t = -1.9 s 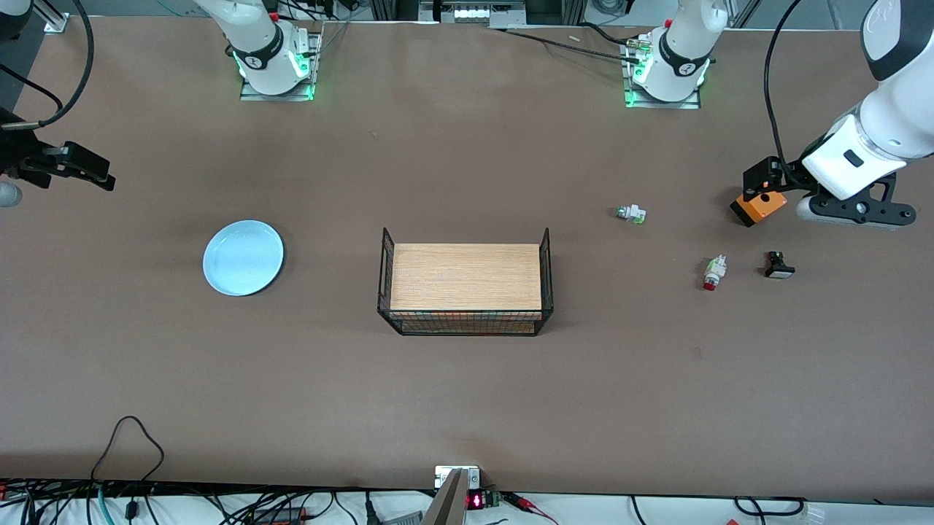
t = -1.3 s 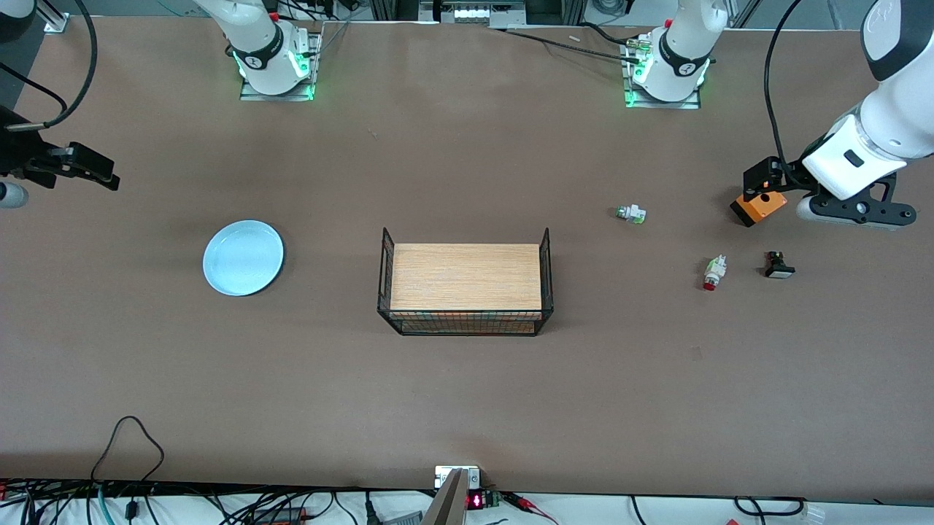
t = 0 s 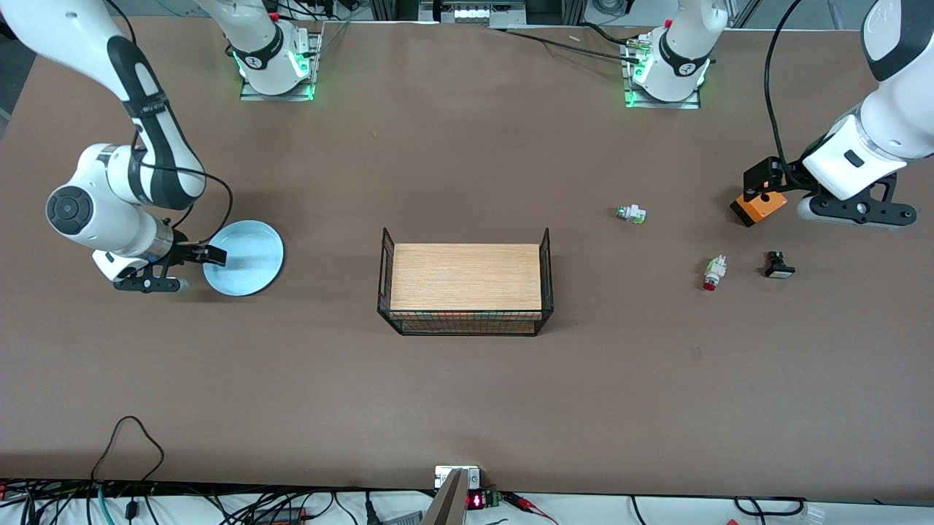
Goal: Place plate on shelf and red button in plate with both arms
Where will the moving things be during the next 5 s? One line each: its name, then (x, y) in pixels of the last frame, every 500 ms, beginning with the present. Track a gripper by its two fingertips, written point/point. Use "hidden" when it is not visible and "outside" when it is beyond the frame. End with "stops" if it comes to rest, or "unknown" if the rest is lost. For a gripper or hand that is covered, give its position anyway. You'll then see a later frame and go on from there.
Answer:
light blue plate: (244, 258) (244, 258) (244, 258) (240, 262) (227, 261) (237, 253) (316, 239) (389, 247) (430, 255) (453, 261) (456, 268)
robot's right gripper: (182, 261)/(220, 262) (181, 263)/(218, 263) (197, 264)/(214, 264) (203, 265)/(205, 264) (174, 257)/(175, 257) (182, 239)/(183, 239) (274, 210)/(275, 211) (358, 208)/(358, 209) (415, 214)/(416, 216) (423, 223)/(424, 224) (426, 233)/(426, 234)

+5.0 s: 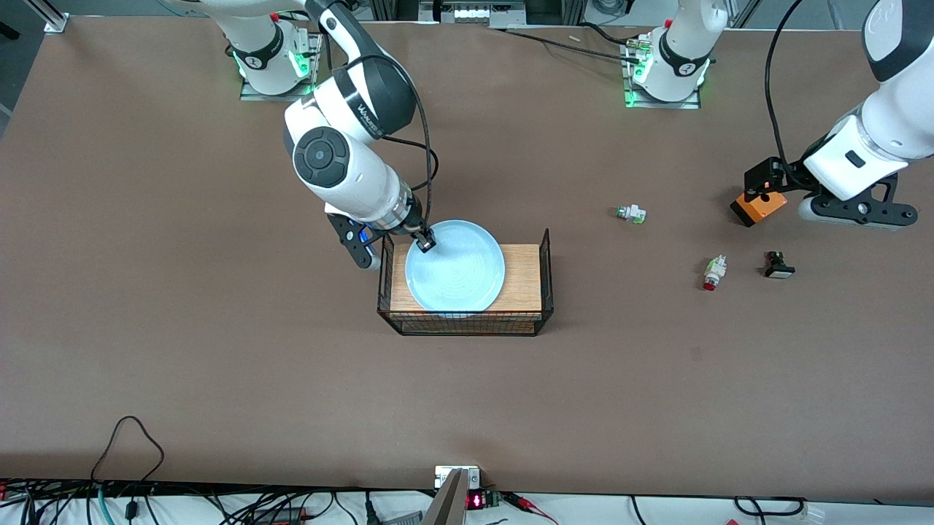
red button with white body: (715, 273) (715, 273) (715, 273) (715, 273) (715, 273) (715, 273) (708, 264) (673, 250) (562, 231) (481, 256) (459, 272)
robot's left gripper: (748, 197)/(802, 204) (748, 197)/(802, 204) (740, 197)/(791, 203) (720, 258)/(763, 272) (694, 263)/(732, 279) (703, 266)/(729, 279) (713, 269)/(726, 276) (679, 239)/(693, 247) (553, 201)/(569, 210) (468, 248)/(483, 253) (459, 262)/(481, 269)
robot's right gripper: (426, 233)/(427, 234) (411, 236)/(426, 258) (324, 226)/(364, 249) (171, 251)/(223, 260) (68, 241)/(123, 244) (75, 203)/(130, 205) (70, 196)/(126, 198) stops

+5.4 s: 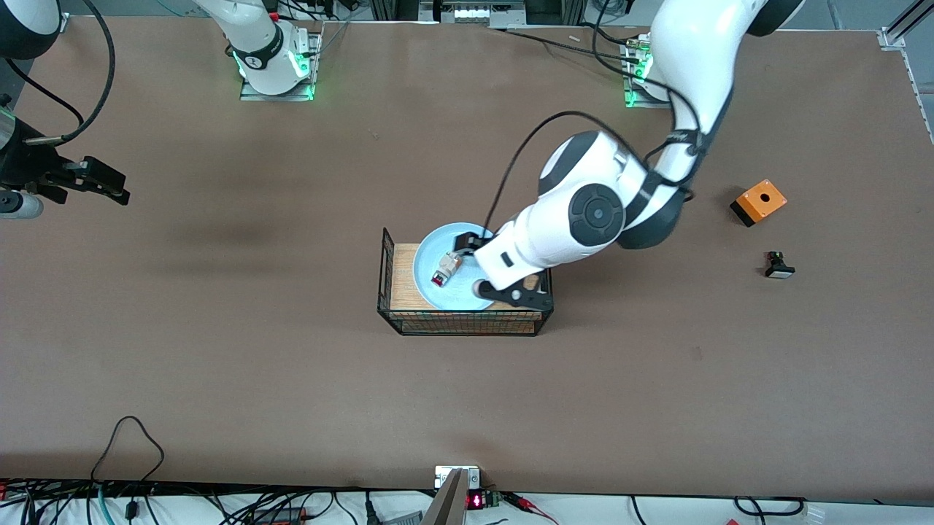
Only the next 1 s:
robot's left gripper: (465, 252)/(508, 262) (578, 213)/(633, 223) (715, 211)/(774, 221)

